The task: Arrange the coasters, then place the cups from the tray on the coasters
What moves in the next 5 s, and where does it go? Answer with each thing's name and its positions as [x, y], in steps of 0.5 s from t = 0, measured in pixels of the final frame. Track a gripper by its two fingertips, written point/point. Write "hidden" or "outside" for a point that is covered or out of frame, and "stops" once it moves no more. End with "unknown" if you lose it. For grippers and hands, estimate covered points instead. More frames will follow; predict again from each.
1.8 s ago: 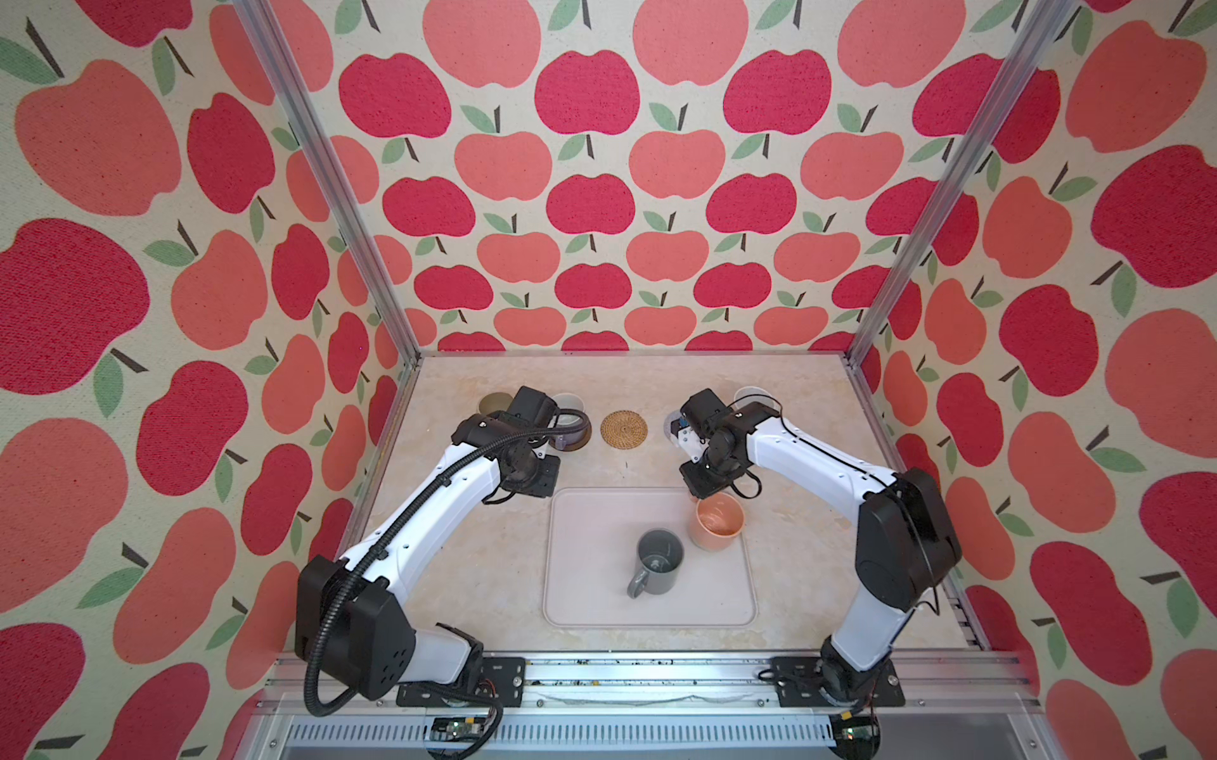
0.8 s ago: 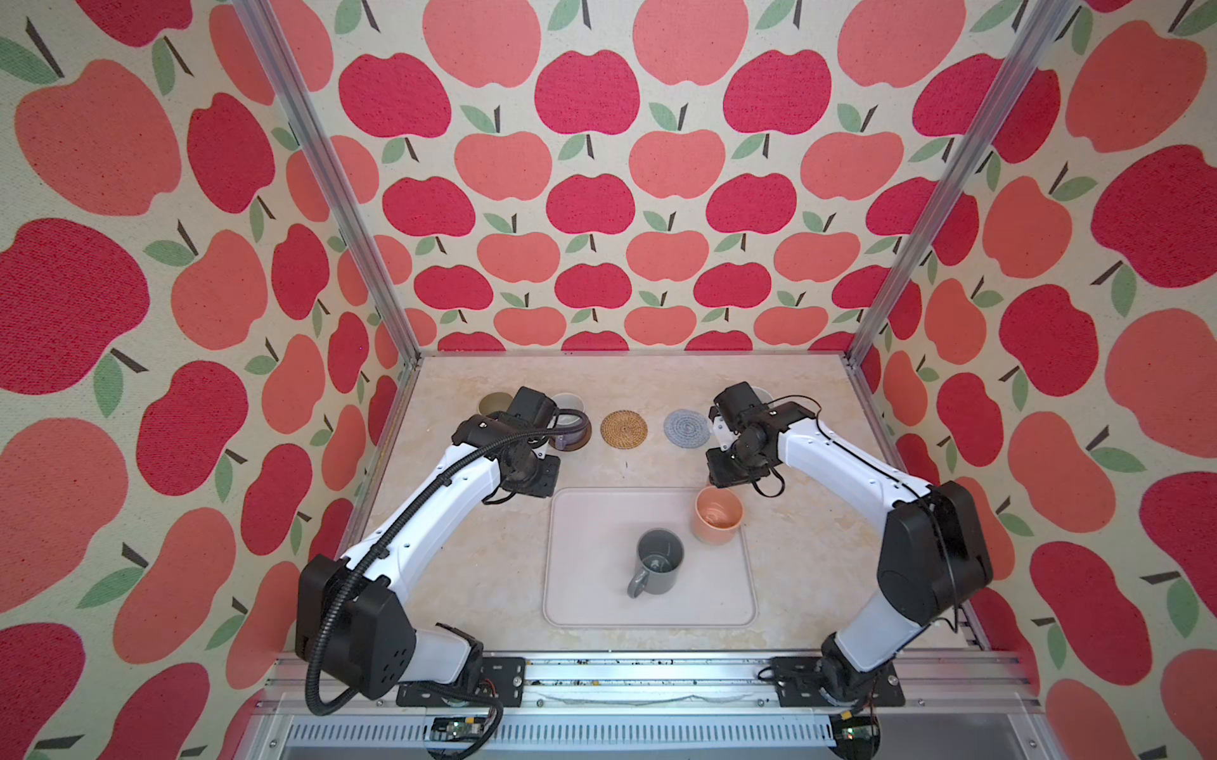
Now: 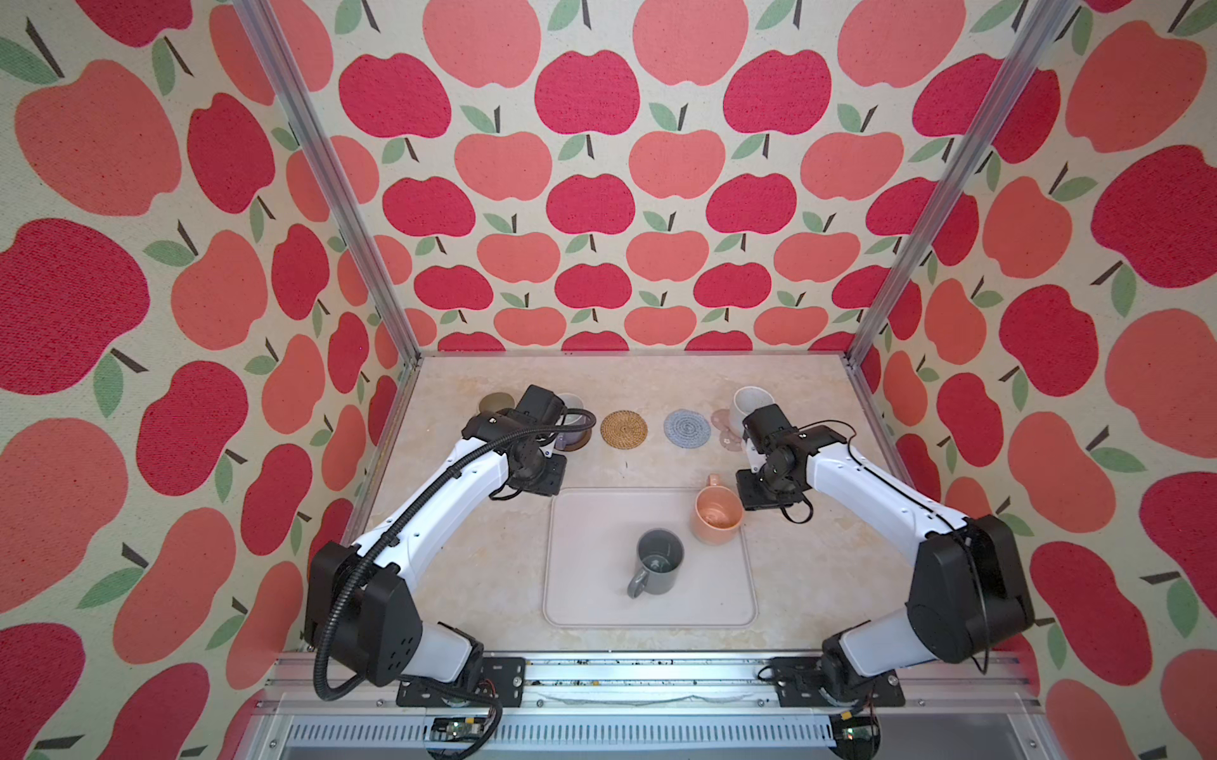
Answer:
orange mug: [717, 513] [700, 515] [681, 521] [681, 521] [685, 521] [689, 522] [700, 528] stops
right gripper: [742, 498]/[749, 509] [724, 509]/[732, 522] [705, 515]/[713, 528] [701, 483]/[710, 493] [704, 488]/[713, 499] [708, 503]/[718, 514] [724, 526]/[734, 540] [724, 537]/[735, 551] [723, 547]/[736, 562] [717, 551]/[731, 565] [713, 551]/[726, 561]

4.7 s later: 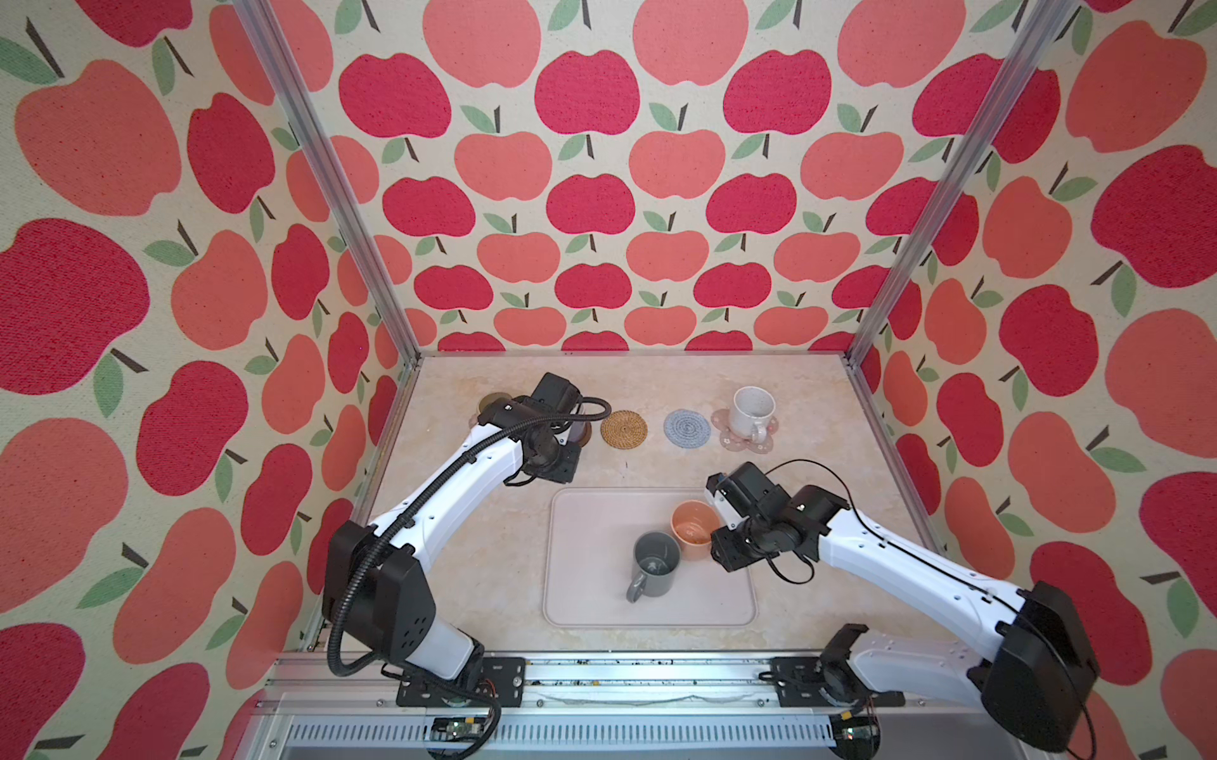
orange mug: [696, 530] [696, 530] [695, 522] [697, 503] [704, 470] [706, 434] [700, 419] stops
left gripper: [567, 479]/[551, 477] [563, 481]/[548, 479] [552, 484]/[537, 482] [549, 487]/[534, 485] [544, 487]/[529, 485] [542, 482]/[527, 480] [541, 474]/[526, 472] stops
right gripper: [715, 551]/[728, 564] [711, 551]/[724, 559] [710, 547]/[720, 548] [708, 531]/[718, 533] [711, 498]/[720, 499] [710, 461]/[720, 461] [704, 443]/[714, 443] [700, 433]/[709, 433] stops

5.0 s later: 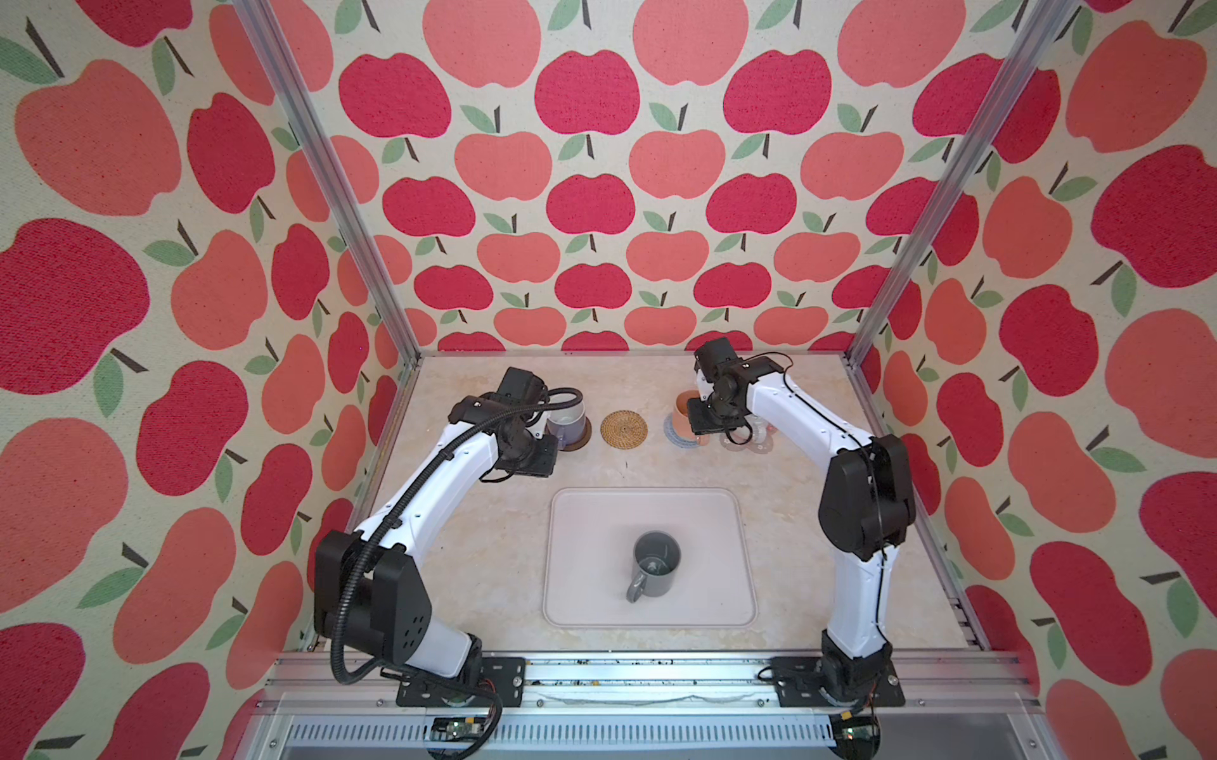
dark gray mug: [654, 564] [654, 564] [654, 564] [654, 564] [654, 564] [656, 564] [648, 545] [643, 505] [635, 452] [627, 425] [627, 420]
left gripper: [548, 473]/[532, 471] [570, 508]/[553, 515] [595, 545]/[574, 560] [629, 583]/[608, 597] [643, 595]/[622, 597] [639, 595]/[629, 593] [634, 577]/[625, 575] [637, 536]/[628, 534] [637, 481]/[628, 479] [631, 453]/[622, 451] [631, 446]/[622, 445]
right gripper: [694, 426]/[711, 429] [712, 440]/[723, 451] [728, 454]/[736, 469] [736, 464]/[742, 479] [749, 471]/[755, 486] [749, 471]/[755, 486] [748, 470]/[753, 485] [750, 469]/[756, 484] [754, 468]/[760, 483] stops

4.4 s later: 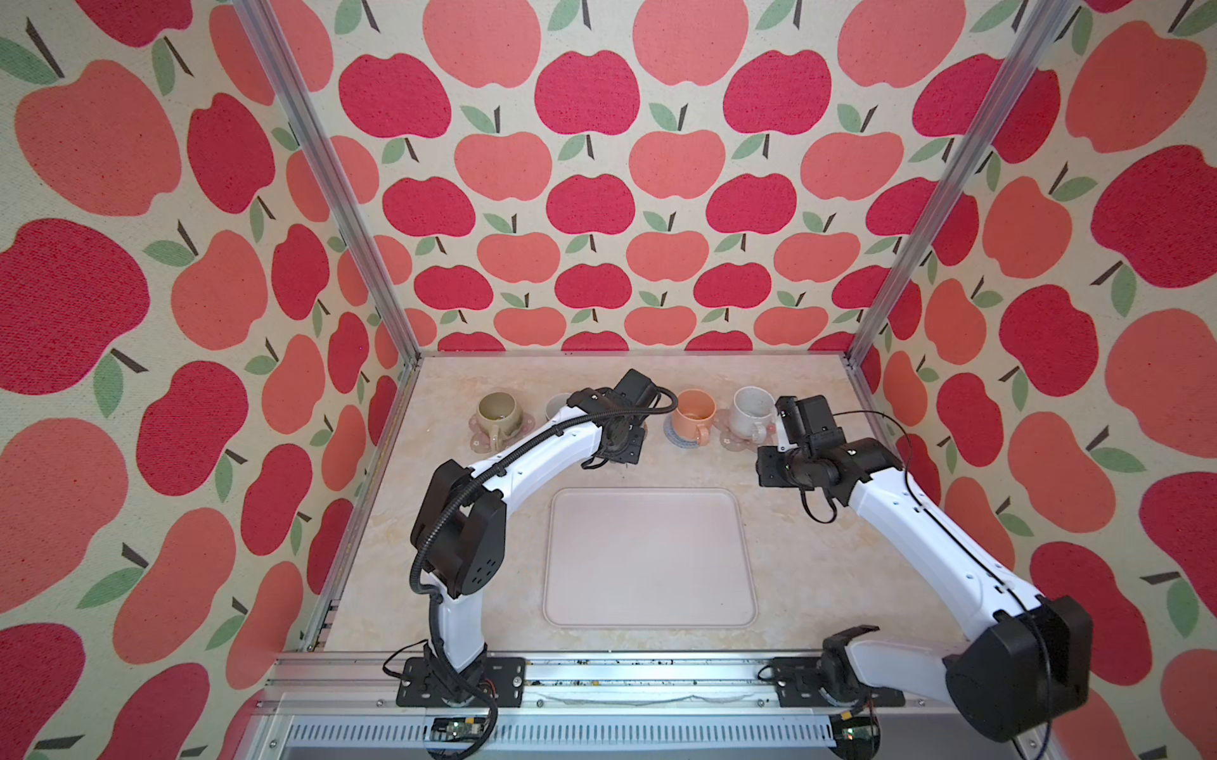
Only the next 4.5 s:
left gripper: [631, 454]/[622, 452] [631, 448]/[622, 446] [631, 441]/[622, 441] [632, 436]/[621, 435] [634, 433]/[619, 432] [598, 441]/[576, 439] [520, 463]/[485, 460] [498, 467]/[445, 469] [492, 459]/[436, 465] [487, 452]/[430, 462]
right gripper: [759, 469]/[764, 484] [761, 469]/[767, 484] [763, 469]/[769, 484] [763, 468]/[769, 483] [759, 465]/[766, 481] [764, 460]/[778, 472] [778, 454]/[805, 457] [768, 456]/[808, 454] [772, 454]/[820, 453] [776, 452]/[829, 452]

